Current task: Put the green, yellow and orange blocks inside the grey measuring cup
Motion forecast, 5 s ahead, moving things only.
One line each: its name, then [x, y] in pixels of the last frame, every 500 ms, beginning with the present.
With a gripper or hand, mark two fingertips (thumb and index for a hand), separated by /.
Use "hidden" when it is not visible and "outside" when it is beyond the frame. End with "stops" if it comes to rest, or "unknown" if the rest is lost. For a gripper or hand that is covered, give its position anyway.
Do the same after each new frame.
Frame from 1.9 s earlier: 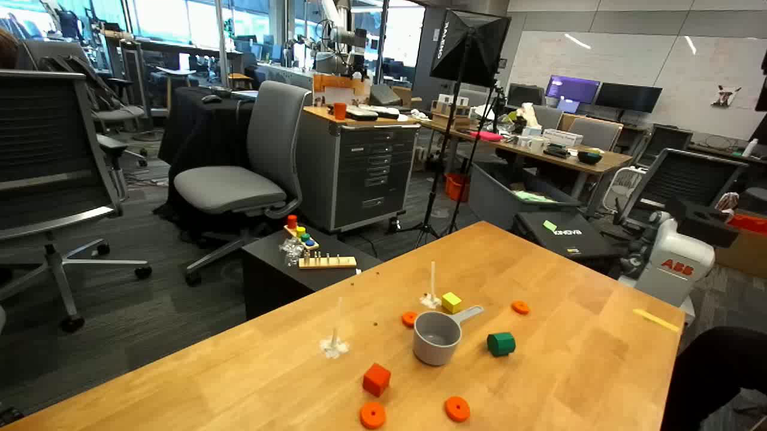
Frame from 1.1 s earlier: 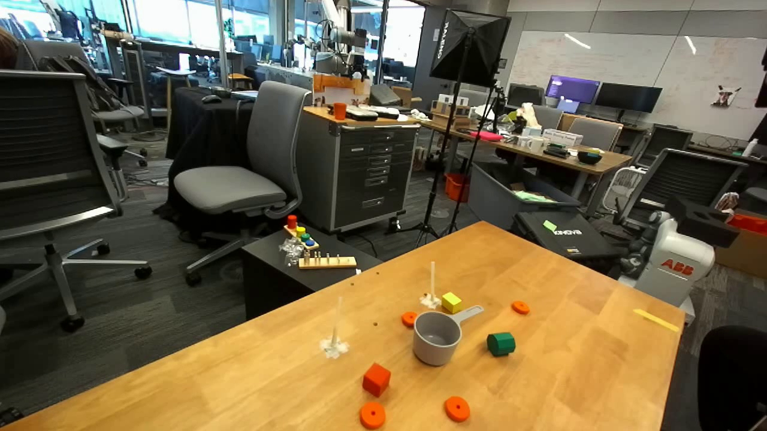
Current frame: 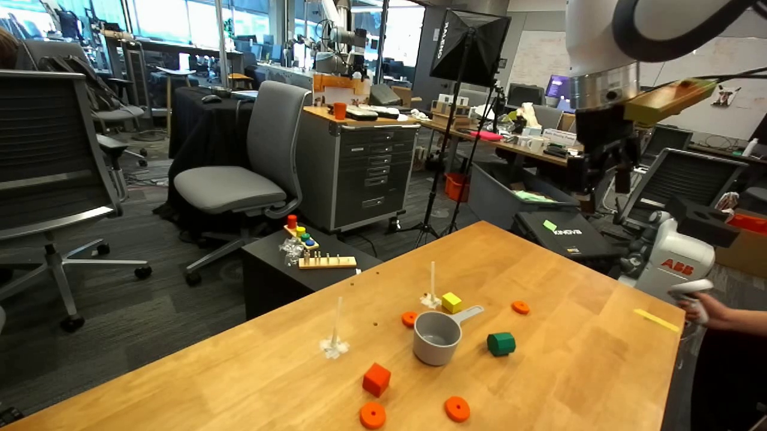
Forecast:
white VR controller: [692, 298] [756, 259] [719, 289] [690, 319] [712, 316] [721, 315] [717, 315] [727, 321] [739, 327] [749, 333] [750, 335]
human hand: [695, 295]/[678, 304] [758, 257]/[742, 267] [722, 285]/[711, 296] [691, 315]/[682, 326] [712, 311]/[691, 322] [720, 312]/[700, 321] [715, 316]/[697, 318] [728, 321]/[708, 325] [743, 327]/[721, 334] [755, 332]/[732, 342] [756, 334]/[733, 344]
gripper: [621, 194]/[589, 212] [607, 196]/[575, 214] [579, 229]/[550, 248] [532, 275]/[504, 304] [520, 304]/[493, 337] [521, 307]/[488, 335] [509, 313]/[475, 335] [501, 317]/[470, 335] [502, 318]/[471, 337] [512, 324]/[482, 345] [519, 328]/[488, 349]

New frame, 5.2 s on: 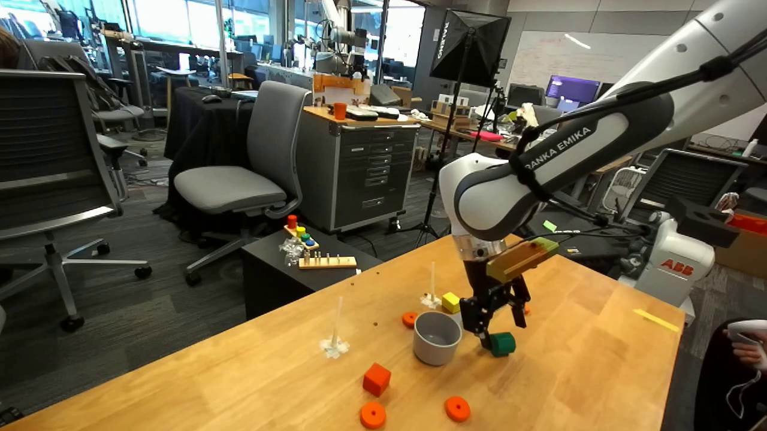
green cylinder block: [501, 344] [501, 344] [501, 344] [496, 344] [495, 344] [494, 343] [494, 341] [487, 323] [474, 285] [457, 288] [447, 301]
white VR controller: [750, 335] [744, 344] [745, 344] [745, 341] [734, 336] [730, 335] [745, 316] [751, 299] [744, 286] [727, 293] [705, 298]
human hand: [756, 335]/[733, 345] [746, 340]/[727, 353] [747, 340]/[727, 353] [743, 336]/[725, 349] [733, 332]/[715, 344] [729, 331]/[712, 342] [747, 315]/[729, 324] [752, 299]/[733, 308] [744, 283]/[721, 292] [724, 290]/[703, 299] [703, 294]/[683, 303]
gripper: [521, 328]/[490, 349] [523, 333]/[492, 354] [519, 352]/[499, 365] [518, 349]/[495, 365] [519, 342]/[488, 362] [511, 334]/[483, 351] [505, 342]/[490, 351] [499, 326]/[484, 334] [484, 284]/[469, 290] [465, 290]/[450, 298] [457, 301]/[442, 310]

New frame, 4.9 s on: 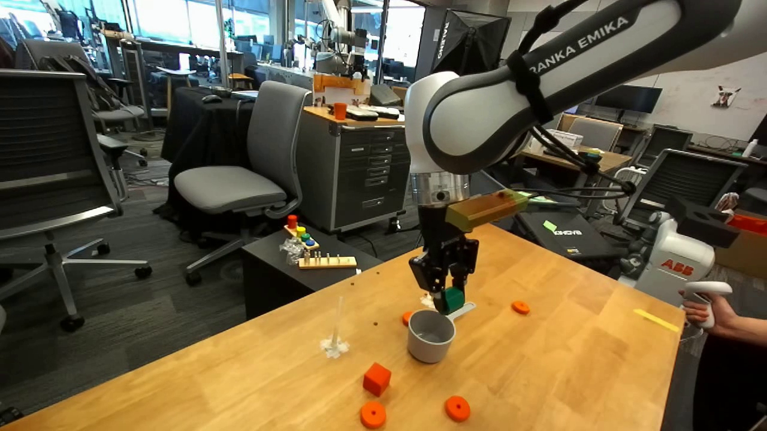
green cylinder block: [449, 300] [439, 303] [428, 329] [425, 336] stops
yellow cube block: hidden [451, 303] [451, 303] [451, 303] [451, 303] [451, 303] [451, 303] [451, 303] [451, 303] [452, 301] [445, 284]
white VR controller: [706, 298] [701, 297] [712, 301] [723, 292] [724, 289] [700, 302] [676, 301] [664, 301] hidden hidden hidden
human hand: [705, 295]/[684, 303] [700, 293]/[680, 302] [712, 297]/[692, 307] [723, 290]/[702, 300] [724, 286]/[705, 296] [701, 299]/[689, 310] [684, 311]/[677, 321] [675, 321]/[667, 328] [674, 329]/[665, 335] [674, 328]/[665, 335] [702, 315]/[689, 323]
gripper: [459, 300]/[443, 309] [448, 303]/[432, 312] [455, 289]/[423, 307] [463, 293]/[430, 312] [473, 275]/[441, 293] [488, 269]/[458, 286] [483, 283]/[454, 301] [477, 285]/[449, 303] [472, 294]/[446, 313] [463, 303]/[449, 314] [457, 301]/[448, 308]

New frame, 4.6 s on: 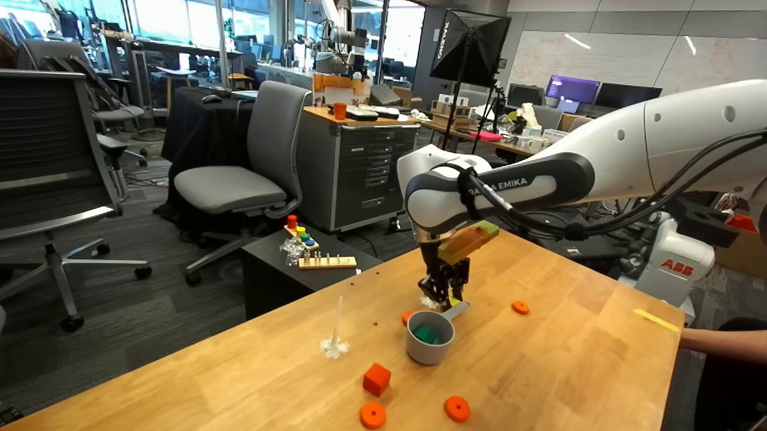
yellow cube block: [452, 300] [443, 280] [435, 260] [418, 274] [419, 297] [425, 311] [431, 323] [437, 334] stops
white VR controller: hidden hidden [753, 291] [761, 298] hidden hidden hidden [760, 326] [730, 323] [739, 286] [731, 268]
human hand: [674, 328]/[665, 335] [709, 311]/[695, 319] [745, 294]/[724, 304] [763, 295]/[745, 300] [765, 300]/[756, 305] [764, 307]/[753, 311] [761, 315]/[746, 317] [759, 323]/[739, 323] [731, 319]/[707, 328] [740, 283]/[716, 292] [731, 265]/[708, 273]
gripper: [461, 305]/[450, 313] [455, 296]/[446, 303] [445, 261]/[435, 267] [425, 274]/[415, 282] [424, 300]/[414, 310] [448, 307]/[434, 323] [476, 300]/[452, 330] [459, 326]/[436, 366] [446, 345]/[424, 393] [443, 318]/[416, 353] [442, 313]/[415, 347]

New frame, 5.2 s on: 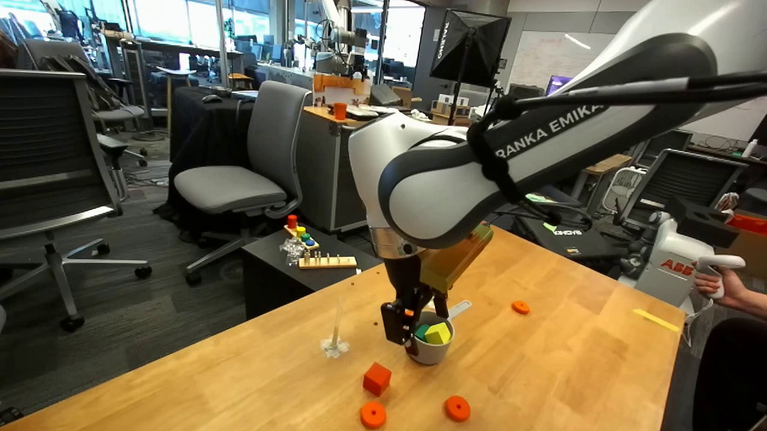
orange cube block: [376, 380] [376, 380] [376, 380] [376, 380] [376, 380] [376, 380] [376, 377] [375, 373] [374, 371] [373, 370] [368, 359]
orange disc: [373, 415] [373, 415] [373, 415] [372, 415] [371, 414] [370, 412] [371, 405] [374, 396] stops
white VR controller: [719, 271] [704, 262] [703, 274] [702, 282] [700, 281] [698, 280] [698, 281] [700, 283] [701, 282] [706, 274] [725, 248]
human hand: [718, 267]/[696, 275] [702, 258]/[678, 266] [701, 270]/[679, 279] [701, 279]/[680, 288] [699, 278]/[678, 287] [697, 277]/[676, 286] [697, 278]/[676, 287] [699, 279]/[677, 287] [700, 279]/[679, 287] [703, 270]/[682, 279] [724, 245]/[700, 253]
gripper: [442, 317]/[415, 351] [423, 335]/[396, 373] [407, 326]/[379, 364] [402, 350]/[375, 394] [400, 364]/[373, 410] [396, 361]/[370, 406] [398, 359]/[373, 402] [395, 368]/[383, 387] [393, 365]/[382, 383] [393, 365]/[382, 382] [389, 358]/[378, 375]

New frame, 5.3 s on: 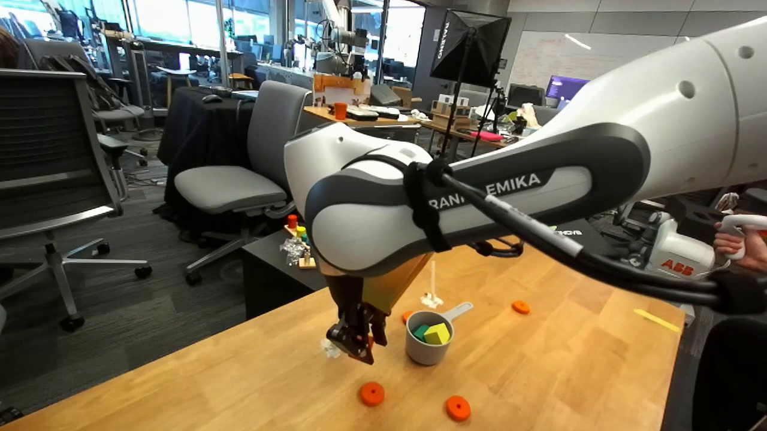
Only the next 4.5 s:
orange cube block: [362, 346] [365, 294] [408, 303] [444, 326] [472, 340] [477, 339] [465, 328] [446, 318] [421, 323] [421, 324]
white VR controller: [743, 231] hidden hidden hidden hidden [760, 254] [735, 254] [712, 254] [718, 252] [761, 239]
human hand: [743, 227]/[717, 236] outside outside outside outside [763, 255]/[748, 263] [735, 252]/[714, 259] [711, 250]/[692, 260] [718, 249]/[700, 258] [765, 239]/[750, 248]
gripper: [381, 344]/[370, 360] [384, 291]/[371, 305] [428, 296]/[417, 309] [465, 326]/[455, 340] [493, 339]/[484, 354] [498, 337]/[489, 352] [487, 327]/[477, 342] [467, 316]/[457, 329] [460, 307]/[440, 332] [447, 310]/[422, 345]

